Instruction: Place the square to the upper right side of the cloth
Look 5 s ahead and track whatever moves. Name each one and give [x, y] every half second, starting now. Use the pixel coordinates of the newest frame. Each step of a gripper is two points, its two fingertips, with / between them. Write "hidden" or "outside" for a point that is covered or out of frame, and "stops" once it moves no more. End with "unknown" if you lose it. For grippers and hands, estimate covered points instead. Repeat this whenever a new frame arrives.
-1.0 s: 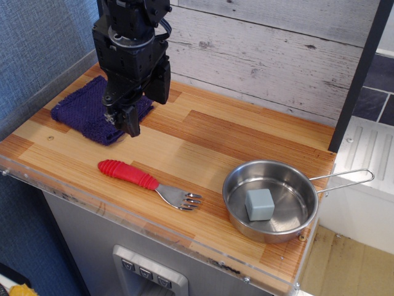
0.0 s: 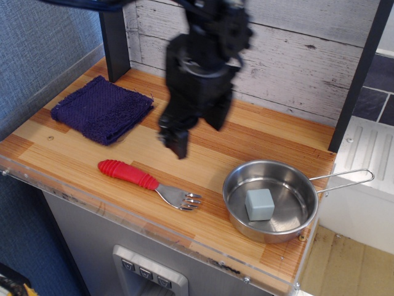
light grey-blue cube: [260, 205] [260, 205] [260, 205] [261, 206] [264, 206] [267, 206] [270, 181] [246, 125] [220, 83] [206, 88] [196, 94]
black robot gripper: [182, 157]/[217, 129] [213, 172]/[257, 151] [243, 195]/[291, 180] [248, 214]/[297, 202] [250, 221]/[286, 212] [254, 220]/[283, 212] [255, 193]/[288, 184] [230, 140]/[262, 127] [208, 99]/[235, 89] [195, 102]/[218, 94] [187, 107]/[209, 99]

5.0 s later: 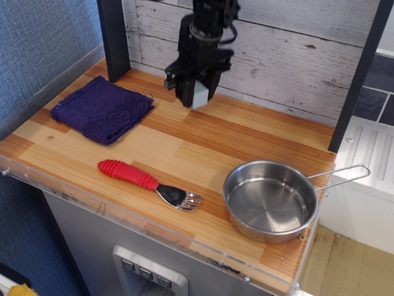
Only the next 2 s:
light grey-blue cube: [196, 94] [193, 102] [193, 102] [192, 104] [190, 106]
black robot gripper: [187, 107]/[209, 99] [183, 114]/[206, 106] [177, 118]/[206, 104] [169, 102]/[200, 84] [161, 86]/[195, 65]

